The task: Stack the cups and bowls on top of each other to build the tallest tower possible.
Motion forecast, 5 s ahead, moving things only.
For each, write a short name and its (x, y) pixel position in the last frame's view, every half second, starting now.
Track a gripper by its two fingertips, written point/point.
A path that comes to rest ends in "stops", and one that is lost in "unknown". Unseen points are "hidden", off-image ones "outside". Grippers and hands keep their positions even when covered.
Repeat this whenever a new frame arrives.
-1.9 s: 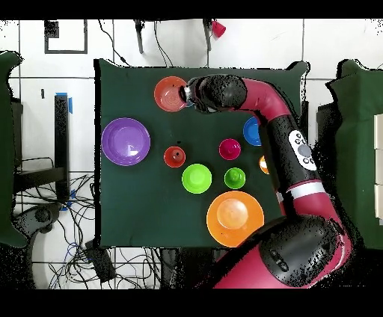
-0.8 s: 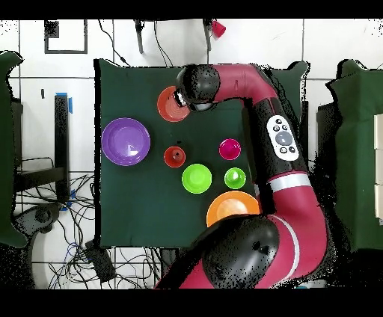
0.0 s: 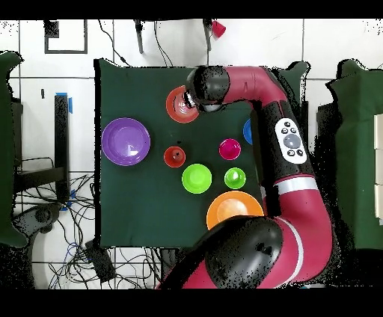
red bowl: (183, 105) (187, 105) (183, 104) (181, 103) (181, 103) (187, 95) (191, 91) stops
gripper: (198, 97)/(198, 97) (201, 97)/(201, 97) (199, 97)/(199, 97) (195, 97)/(195, 97) (195, 97)/(195, 97) (202, 90)/(202, 90) (206, 87)/(206, 87) stops

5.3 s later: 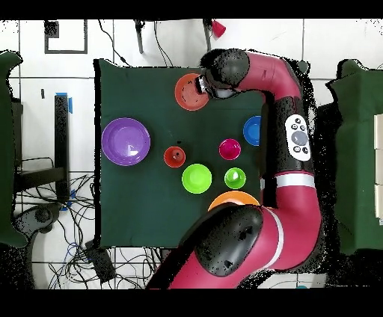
red bowl: (192, 92) (190, 94) (189, 96) (189, 97) (186, 98) stops
gripper: (207, 87)/(207, 87) (206, 90)/(206, 90) (205, 93)/(205, 93) (205, 94)/(205, 94) (201, 95)/(201, 95) stops

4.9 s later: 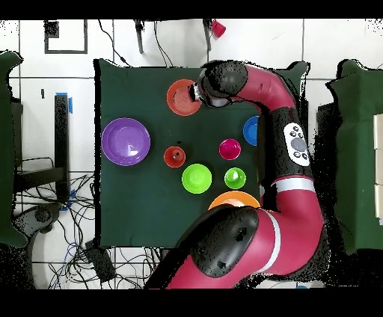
gripper: (199, 95)/(199, 95) (201, 92)/(201, 92) (202, 91)/(202, 91) (199, 92)/(206, 91) (198, 93)/(209, 91) (200, 93)/(211, 91) (197, 95)/(209, 93) (194, 95)/(205, 93) (201, 94)/(212, 93) (210, 84)/(222, 83) (215, 79)/(227, 78)

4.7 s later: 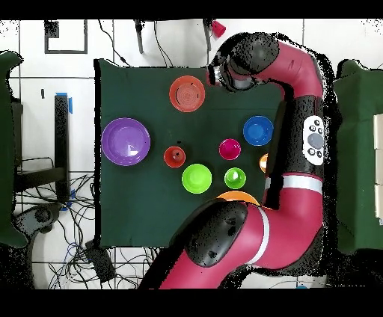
gripper: (213, 82)/(224, 81) (216, 78)/(228, 77) (223, 82)/(234, 82) (228, 94)/(238, 95) (223, 105)/(233, 106) (224, 107)/(233, 108) (224, 107)/(233, 108) (226, 110)/(236, 111) (228, 112)/(238, 113) (232, 112)/(243, 111) (238, 107)/(250, 106)

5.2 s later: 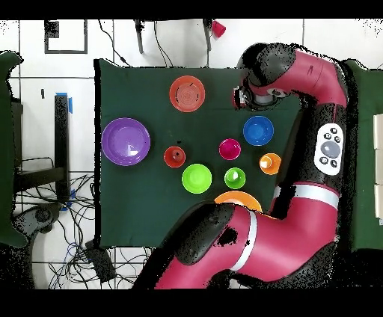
gripper: (241, 108)/(253, 108) (246, 110)/(259, 109) (246, 111)/(259, 110) (239, 107)/(252, 105) (241, 101)/(255, 99) (246, 99)/(260, 97) (246, 104)/(259, 102) (241, 110)/(255, 108) (235, 112)/(248, 110) (227, 115)/(239, 113) (220, 112)/(233, 111)

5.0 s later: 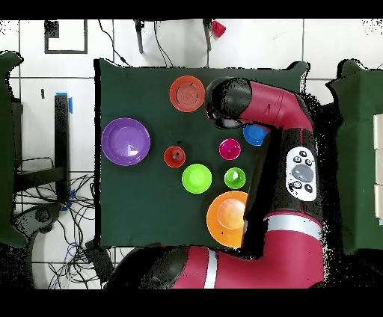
gripper: (220, 112)/(233, 111) (219, 115)/(232, 114) (219, 116)/(232, 114) (218, 116)/(231, 115) (218, 117)/(230, 115) (215, 117)/(228, 115) (214, 118)/(227, 116) (214, 123)/(227, 122) (223, 128)/(235, 127) (229, 134)/(241, 133) (225, 137)/(237, 135)

